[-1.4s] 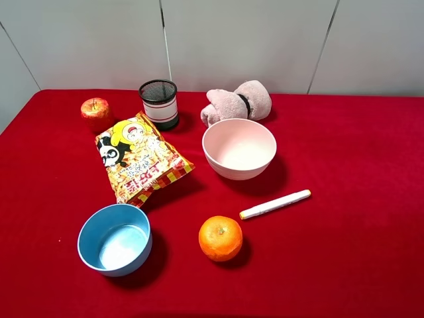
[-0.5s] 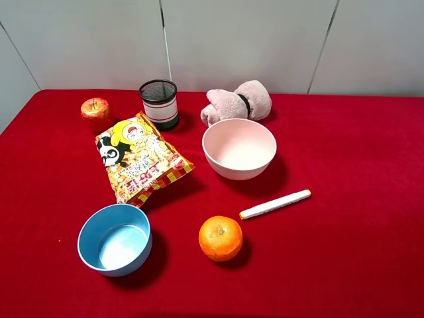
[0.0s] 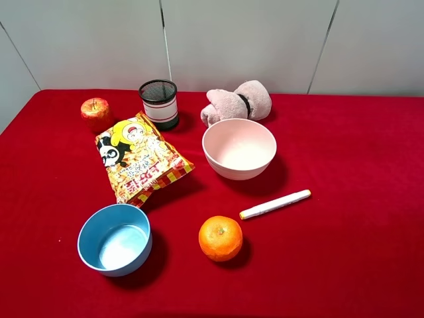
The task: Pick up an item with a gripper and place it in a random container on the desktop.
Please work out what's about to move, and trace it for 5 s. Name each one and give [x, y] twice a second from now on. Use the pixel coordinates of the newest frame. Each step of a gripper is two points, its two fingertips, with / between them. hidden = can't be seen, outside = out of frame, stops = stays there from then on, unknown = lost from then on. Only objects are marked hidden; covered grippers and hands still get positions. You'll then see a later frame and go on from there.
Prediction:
black robot gripper: outside outside outside [87, 152]/[89, 143] [131, 181]/[124, 161] [177, 211]/[160, 180] [222, 241]/[196, 199] [227, 263]/[197, 215] [229, 269]/[199, 221] [230, 265]/[203, 222] [230, 260]/[208, 223]

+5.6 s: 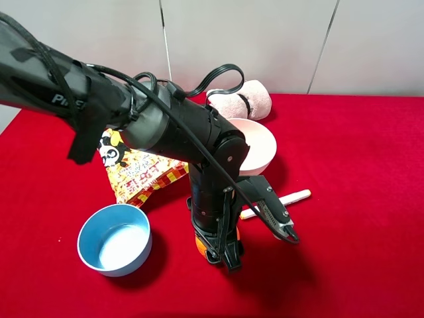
orange tangerine: [217, 238] [220, 234] [232, 209] [244, 184] [247, 164] [241, 149] [239, 142] [240, 145] [242, 148] [240, 148] [237, 147]
black robot gripper: [227, 258]/[208, 225] [230, 254]/[210, 220] [242, 232]/[221, 195] [255, 211]/[233, 170] [259, 191]/[236, 151] [253, 173]/[232, 137] [252, 162]/[228, 128] [254, 158]/[227, 125] [257, 154]/[225, 121] [259, 152]/[222, 118] [255, 146]/[216, 109]

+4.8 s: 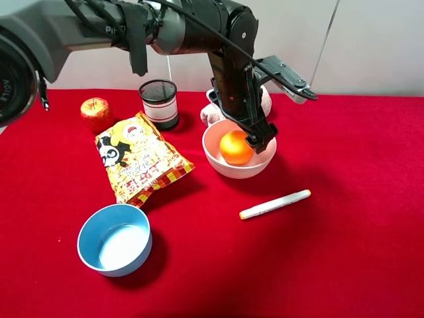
black robot gripper: [259, 153]/[221, 116] [250, 139]/[210, 101] [240, 125]/[200, 87] [231, 104]/[187, 65] [212, 86]/[161, 45] [135, 122]/[80, 72] [45, 163]/[13, 89] outside outside outside outside

